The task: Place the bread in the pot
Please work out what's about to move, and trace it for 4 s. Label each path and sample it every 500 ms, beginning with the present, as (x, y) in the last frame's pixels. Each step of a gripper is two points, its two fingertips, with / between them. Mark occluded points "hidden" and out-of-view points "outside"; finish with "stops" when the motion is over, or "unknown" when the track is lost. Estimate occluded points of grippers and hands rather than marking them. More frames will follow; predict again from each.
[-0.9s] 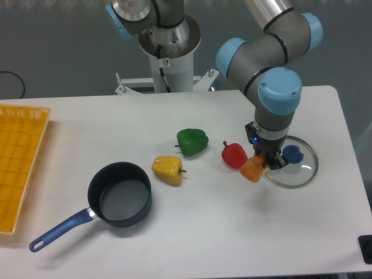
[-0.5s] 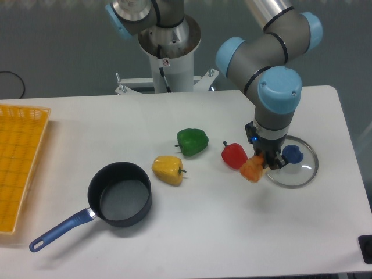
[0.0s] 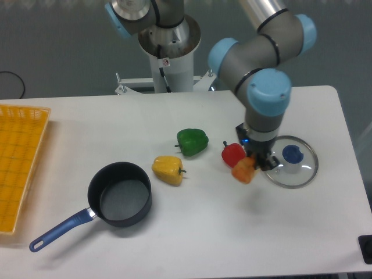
bread piece: (249, 166) (205, 177) (157, 176) (125, 179) (122, 188) (126, 189) stops
gripper: (263, 165)/(254, 154) (216, 178)/(206, 168) (164, 176)/(155, 165) (130, 177)/(121, 168) (130, 190)/(120, 180) (136, 196)/(115, 174) (141, 193)/(120, 173) (174, 194)/(153, 173) (213, 197)/(195, 171)

